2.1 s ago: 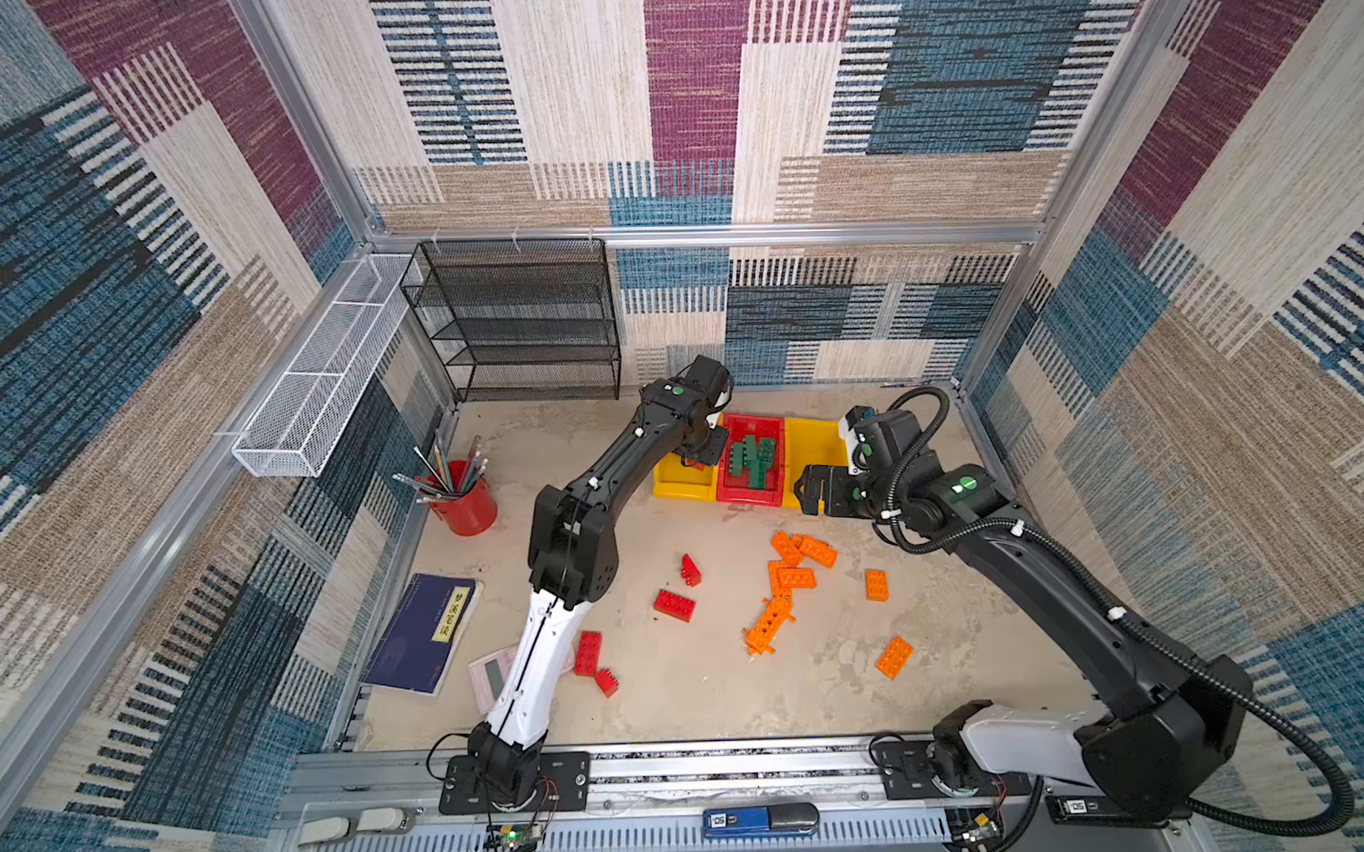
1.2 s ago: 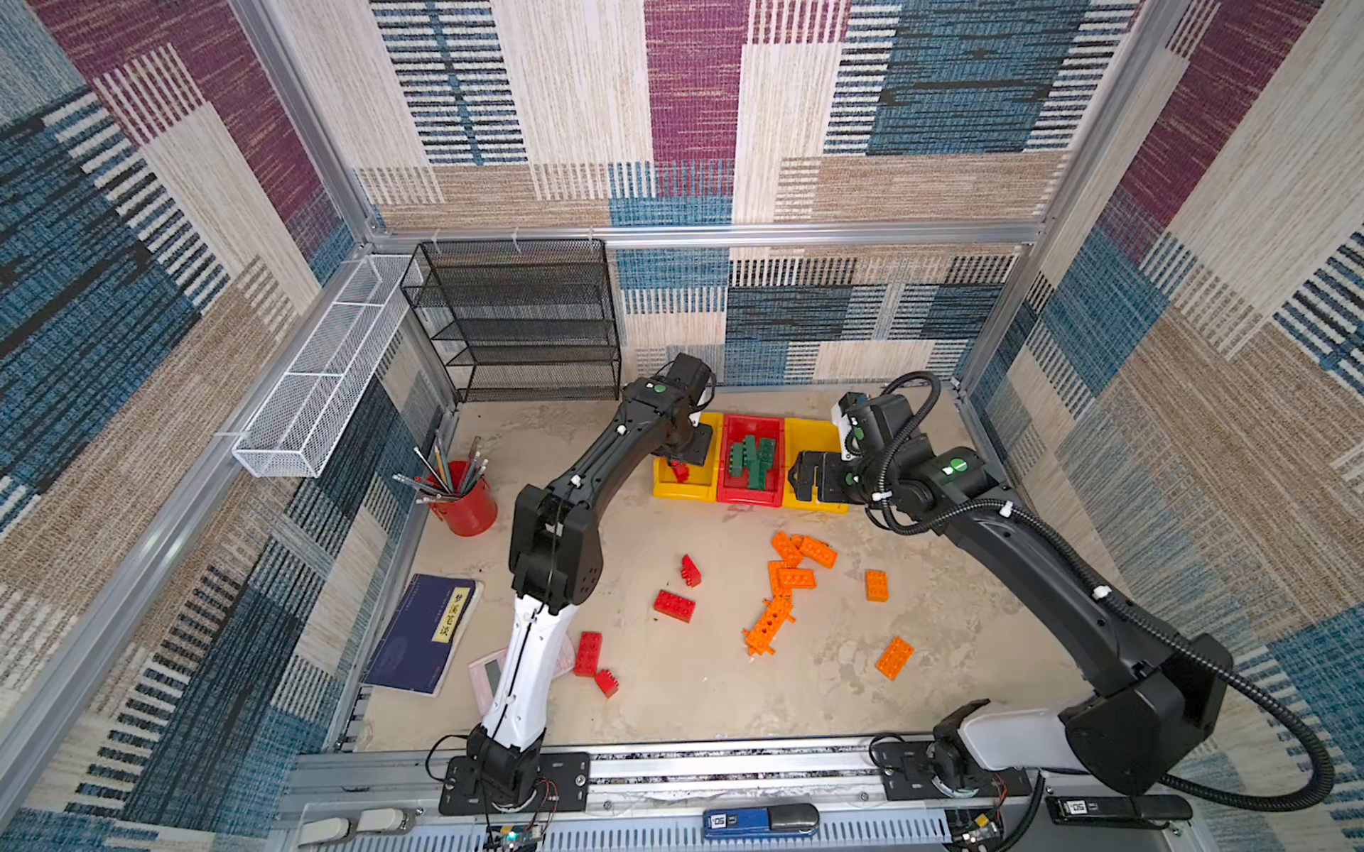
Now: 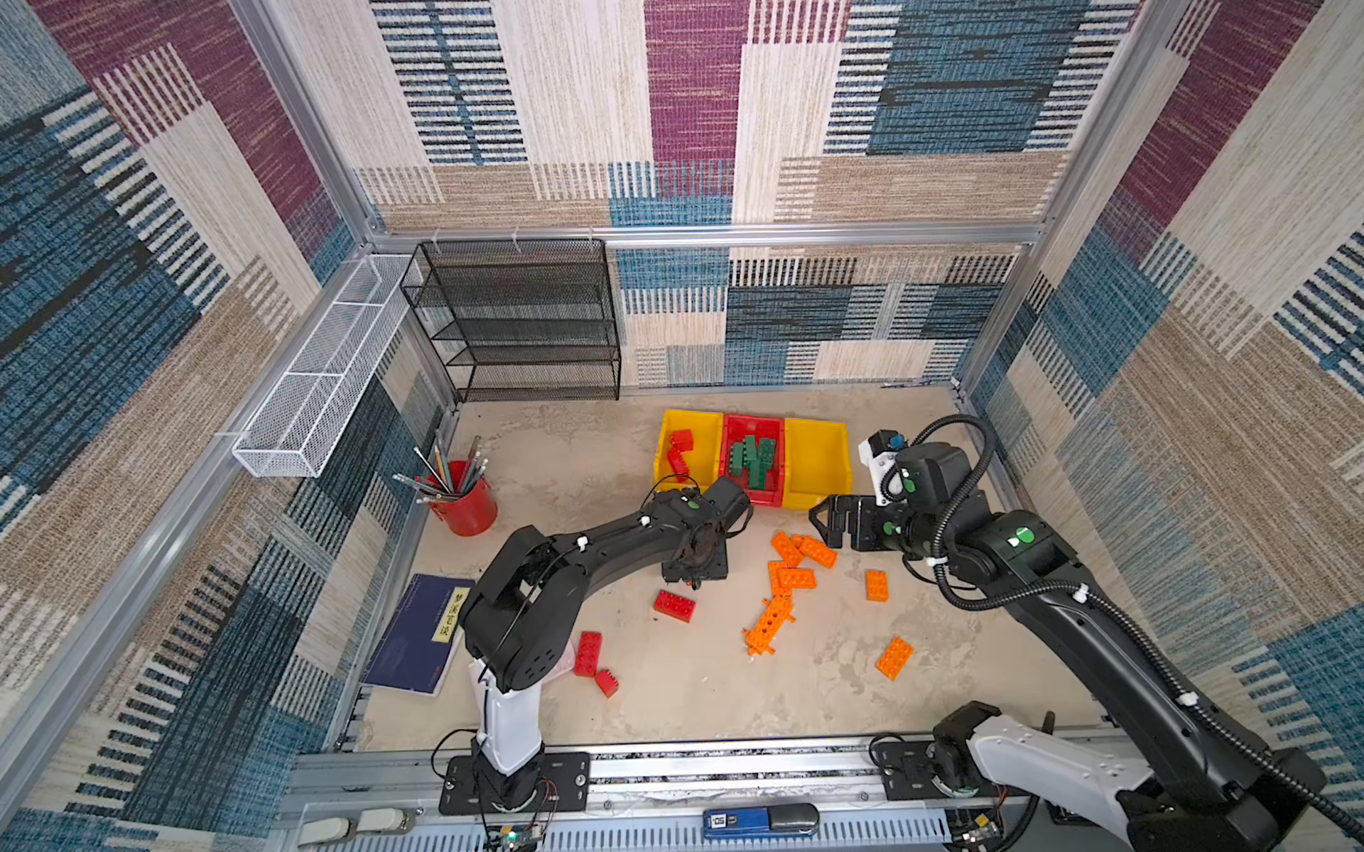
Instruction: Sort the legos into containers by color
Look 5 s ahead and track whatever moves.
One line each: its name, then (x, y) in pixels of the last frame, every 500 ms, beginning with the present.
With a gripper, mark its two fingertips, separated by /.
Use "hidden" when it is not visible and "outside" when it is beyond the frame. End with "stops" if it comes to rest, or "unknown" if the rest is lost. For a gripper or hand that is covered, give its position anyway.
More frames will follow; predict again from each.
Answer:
left gripper: (723, 547)/(723, 577) (718, 550)/(718, 575) (711, 479)/(711, 504) (710, 427)/(710, 454) (707, 420)/(707, 451) (704, 423)/(703, 457) (684, 467)/(680, 504) (683, 538)/(673, 579) (703, 584)/(690, 624) stops
right gripper: (812, 507)/(816, 532) (818, 511)/(823, 537) (815, 508)/(819, 533) (812, 490)/(815, 517) (813, 476)/(813, 505) (814, 465)/(812, 494) (809, 474)/(810, 503) (796, 481)/(797, 509) (793, 484)/(795, 509) (804, 486)/(804, 513) (808, 492)/(810, 518)

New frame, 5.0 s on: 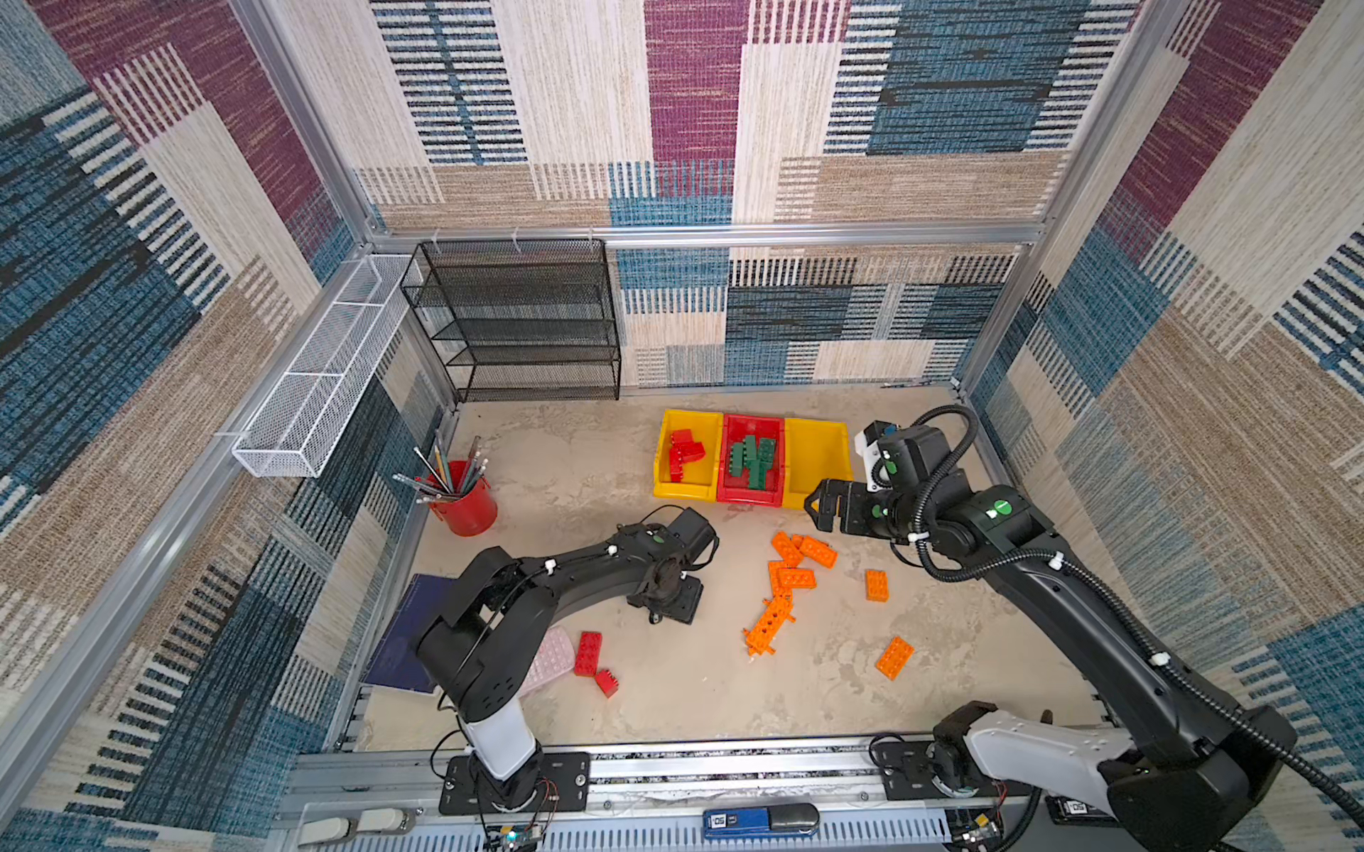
long red lego brick: (586, 652) (586, 652) (586, 652) (586, 652) (586, 652) (586, 652) (587, 652) (589, 654) (592, 657) (603, 663) (616, 624)
left gripper: (701, 588)/(690, 622) (706, 523)/(695, 556) (705, 434)/(698, 466) (711, 410)/(705, 443) (705, 419)/(702, 456) (653, 498)/(651, 538) (613, 585)/(615, 623) (621, 603)/(623, 639) (627, 619)/(629, 652) (628, 623)/(629, 655) (644, 586)/(644, 616)
right gripper: (808, 492)/(810, 518) (815, 490)/(816, 517) (819, 483)/(818, 512) (821, 471)/(818, 501) (817, 463)/(813, 493) (803, 472)/(801, 501) (809, 497)/(811, 522) (815, 509)/(819, 534) (822, 522)/(826, 545) (828, 531)/(832, 552) (837, 536)/(841, 558)

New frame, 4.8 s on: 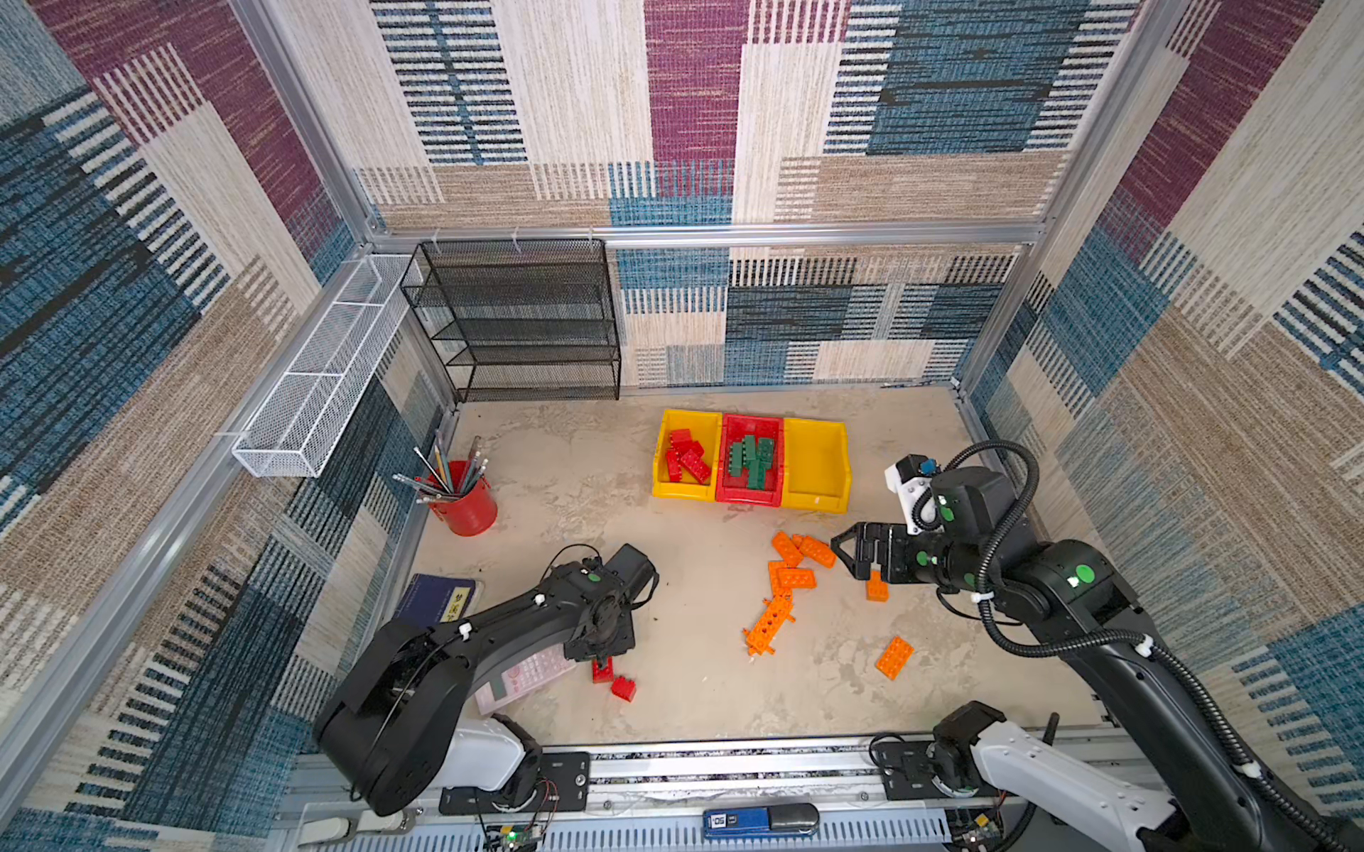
long red lego brick: (603, 660) (635, 569) (680, 441) stops
square red lego brick: (622, 688) (622, 688) (622, 688) (622, 688) hidden hidden hidden hidden hidden hidden (667, 509)
left gripper: (629, 620)/(629, 652) (667, 535)/(667, 562) (699, 403)/(699, 430) (707, 398)/(707, 432) (694, 460)/(687, 497) (667, 565)/(649, 604) (640, 671)/(611, 711) (635, 695)/(604, 730) (637, 698)/(607, 725) (647, 681)/(619, 706) (668, 580)/(639, 602)
right gripper: (833, 535)/(838, 556) (842, 539)/(846, 562) (827, 494)/(829, 526) (833, 477)/(831, 512) (835, 485)/(833, 519) (834, 510)/(836, 539) (833, 534)/(839, 558) (832, 542)/(839, 566) stops

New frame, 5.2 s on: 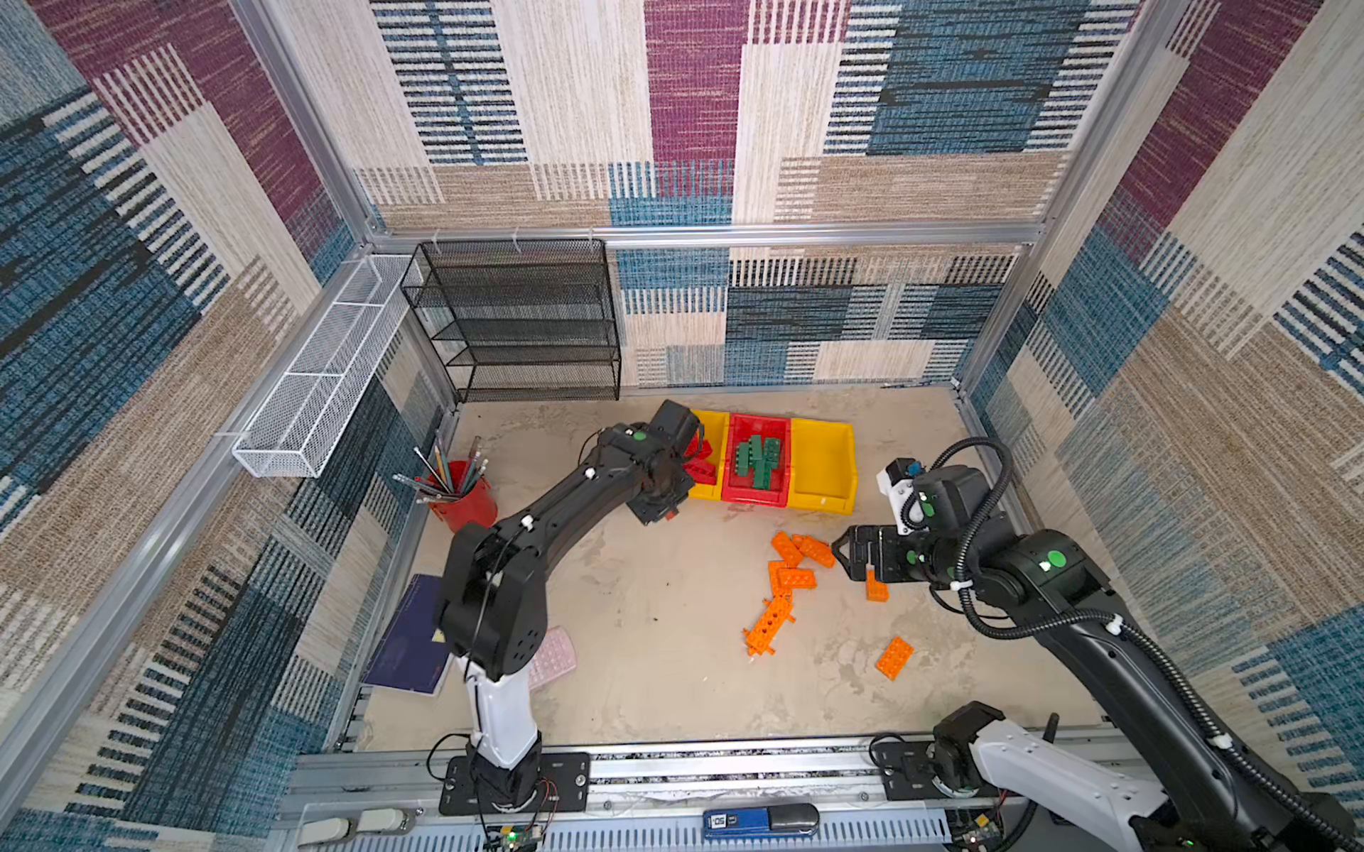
square red lego brick: (667, 509) (684, 443) (686, 456) stops
left gripper: (682, 501)/(652, 522) (697, 424)/(667, 447) (710, 425)/(673, 454) (694, 453)/(676, 490) (677, 485)/(685, 525) (681, 480)/(686, 520) (686, 478)/(691, 517) stops
right gripper: (835, 539)/(840, 564) (812, 492)/(812, 530) (803, 468)/(801, 508) (807, 493)/(804, 534) (803, 509)/(800, 551) stops

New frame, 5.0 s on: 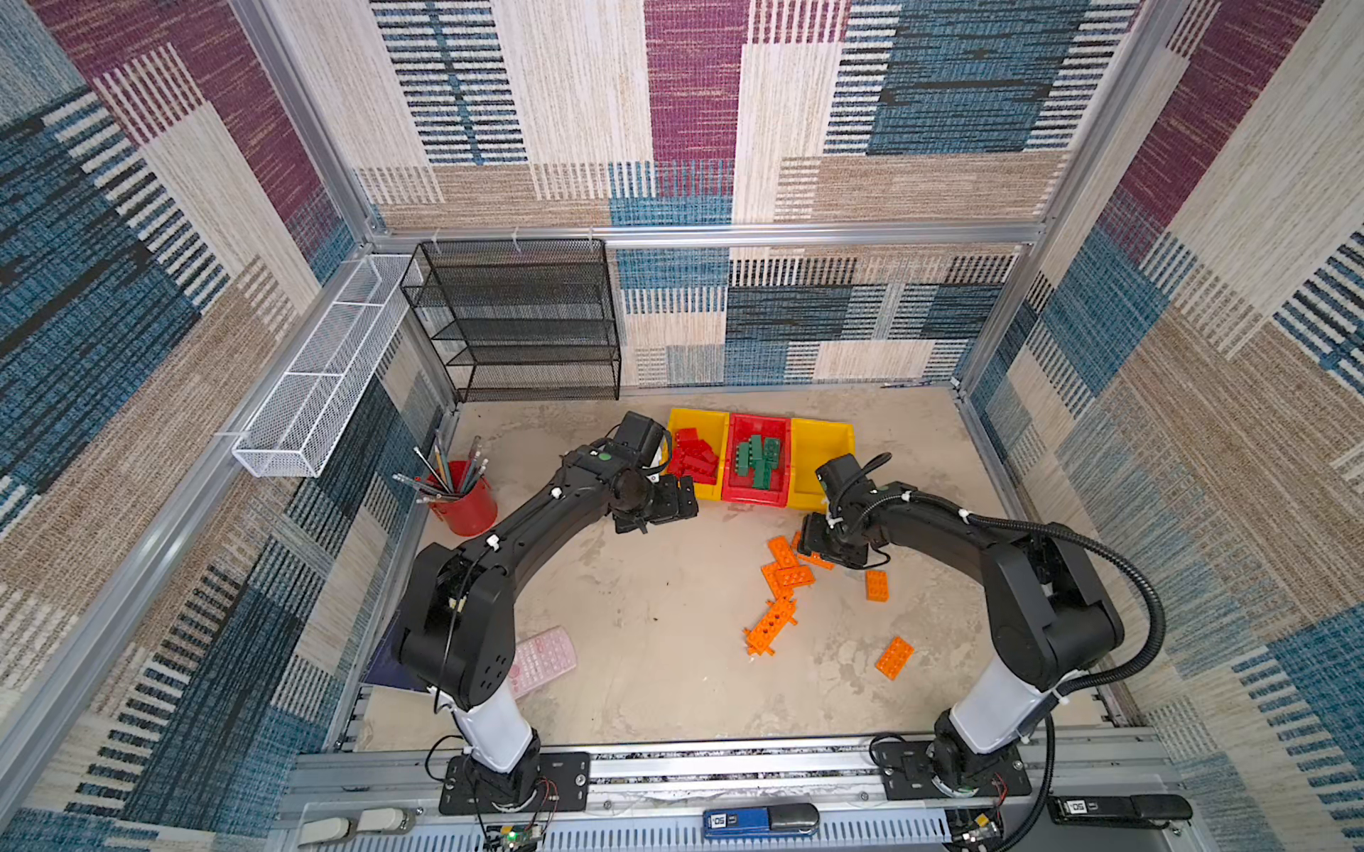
orange lego brick: (814, 554) (810, 543) (810, 543) (810, 543) (810, 543) (810, 543) (812, 528) (817, 499) (821, 470) (822, 458) (821, 458)
left gripper: (690, 477)/(697, 515) (693, 471)/(697, 509) (686, 462)/(690, 503) (679, 474)/(682, 516) (676, 484)/(678, 527) (677, 485)/(679, 528) (682, 483)/(684, 524) (691, 478)/(691, 515) (700, 473)/(698, 506) (723, 478)/(720, 503) (729, 501)/(725, 520)
right gripper: (806, 518)/(799, 554) (801, 462)/(795, 498) (814, 422)/(808, 456) (811, 423)/(806, 459) (804, 453)/(799, 490) (796, 487)/(789, 522) (795, 486)/(787, 519) (800, 458)/(793, 490) (804, 431)/(799, 461) (803, 409)/(799, 442) (794, 429)/(792, 465)

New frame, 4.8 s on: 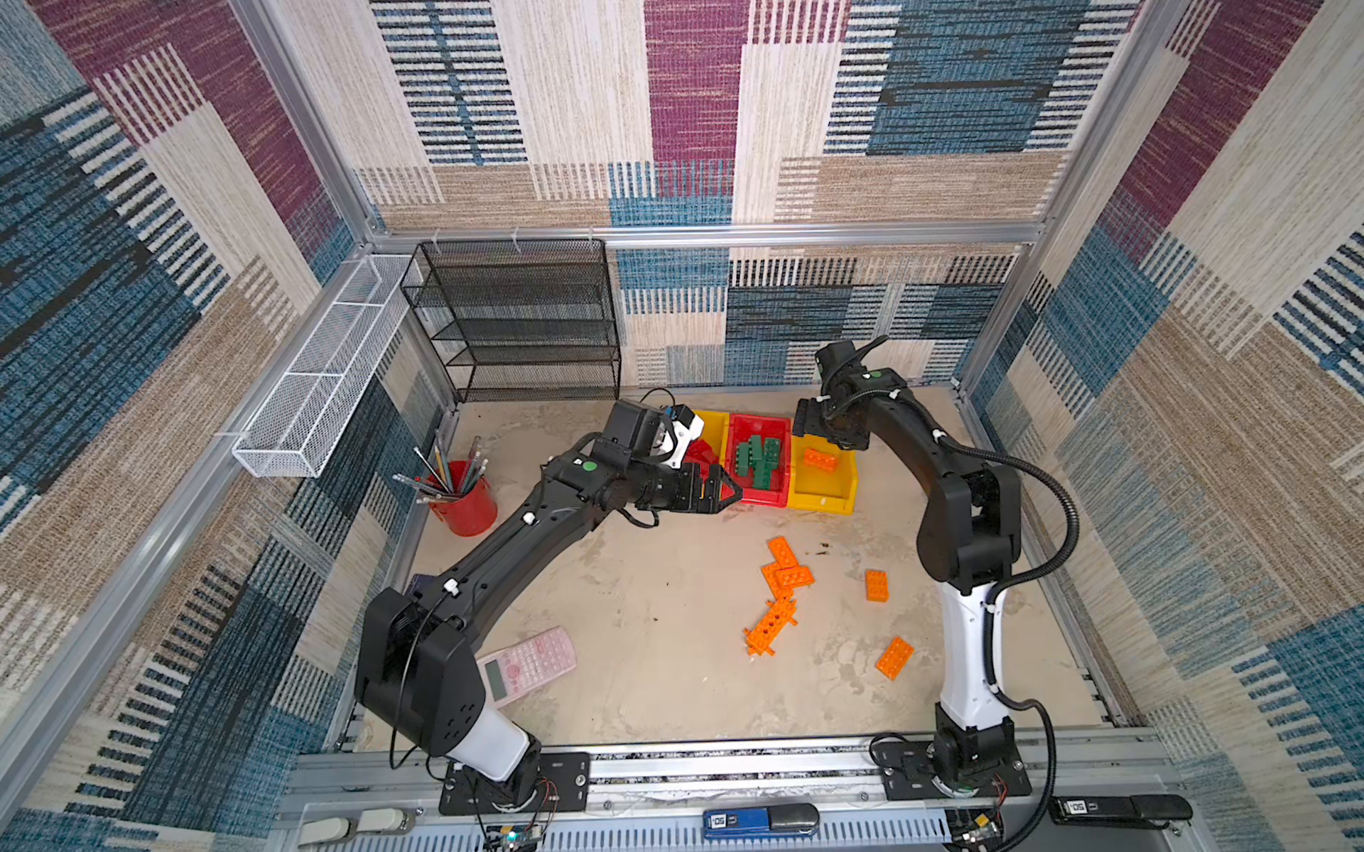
orange lego brick: (782, 552) (782, 552) (782, 552) hidden hidden hidden hidden hidden (812, 479) stops
left gripper: (737, 484)/(733, 503) (717, 527)/(713, 546) (696, 553)/(692, 572) (694, 556)/(689, 577) (701, 547)/(697, 568) (719, 521)/(713, 543) (726, 499)/(720, 521) (720, 500)/(714, 522) (712, 509)/(705, 530) (704, 527)/(699, 549) (705, 531)/(701, 552)
right gripper: (799, 400)/(795, 435) (787, 473)/(787, 512) (773, 514)/(776, 551) (769, 528)/(774, 561) (773, 524)/(778, 556) (791, 466)/(794, 498) (794, 428)/(796, 461) (796, 428)/(798, 464) (801, 437)/(801, 475) (794, 507)/(789, 545) (788, 537)/(777, 574)

